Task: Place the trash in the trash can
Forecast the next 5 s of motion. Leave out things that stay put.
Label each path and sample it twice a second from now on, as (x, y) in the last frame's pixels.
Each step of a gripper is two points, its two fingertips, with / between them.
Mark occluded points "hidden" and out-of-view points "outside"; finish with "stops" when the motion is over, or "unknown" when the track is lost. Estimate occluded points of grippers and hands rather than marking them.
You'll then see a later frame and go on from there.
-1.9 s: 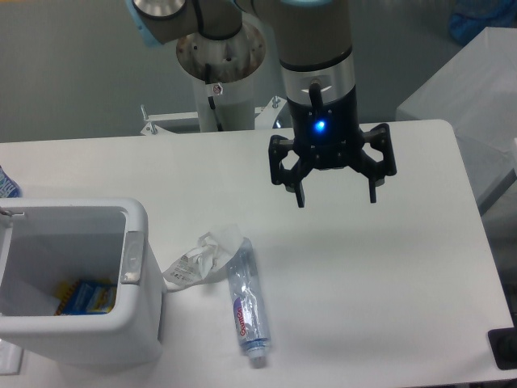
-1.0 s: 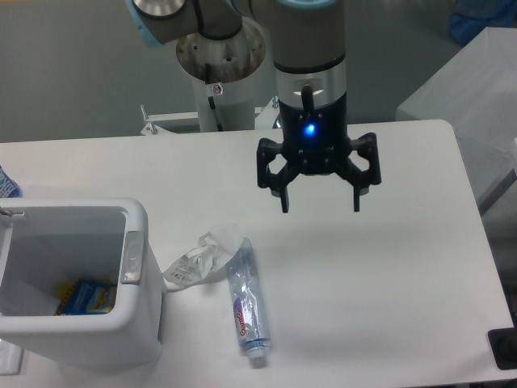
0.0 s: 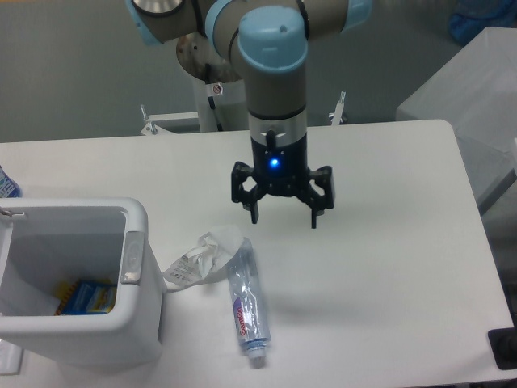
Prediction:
crumpled white plastic wrapper: (204, 259) (204, 259) (204, 259) (204, 259) (204, 259) (204, 261) (209, 260) (230, 240) (234, 230) (227, 230) (164, 223)
gripper: (313, 224)/(259, 221) (282, 229)/(238, 211) (249, 242)/(219, 213) (232, 248)/(208, 216) (228, 254)/(205, 222) (227, 254)/(208, 228) (220, 241)/(220, 241) (244, 212)/(244, 212) (261, 192)/(261, 192) (245, 190)/(245, 190) (182, 183)/(182, 183)

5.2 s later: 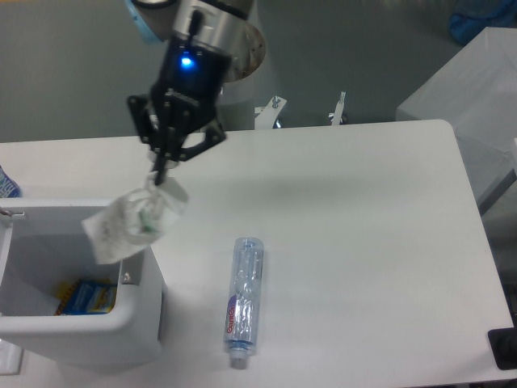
crumpled white plastic wrapper: (134, 220) (63, 226) (68, 254) (73, 281) (85, 294) stops
gripper: (157, 182)/(157, 182) (92, 188)/(92, 188) (70, 214)/(69, 213) (79, 235)/(63, 224) (102, 243)/(50, 211) (254, 263)/(193, 246) (304, 311)/(251, 308) (285, 346)/(236, 344) (264, 362)/(216, 359) (264, 364)/(219, 362) (260, 365)/(220, 363)

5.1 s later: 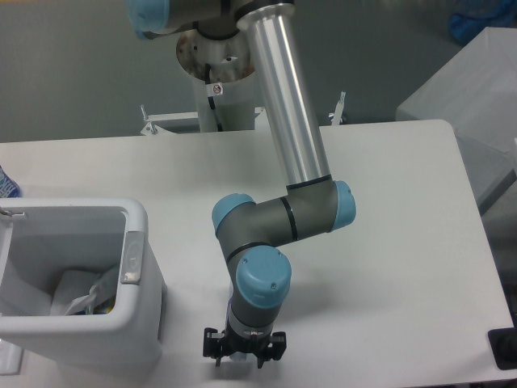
clear plastic water bottle: (244, 298) (244, 298) (244, 298) (254, 292) (273, 281) (305, 269) (254, 240) (158, 221) (89, 222) (71, 241) (71, 280)
gripper: (260, 365)/(220, 363) (250, 365)/(224, 364) (248, 362)/(226, 361) (246, 362)/(228, 361) (275, 353)/(254, 353) (354, 331)/(329, 333) (272, 297)/(239, 295) (147, 268)/(111, 261) (66, 276)/(30, 267) (44, 292)/(7, 282) (46, 305)/(1, 293)

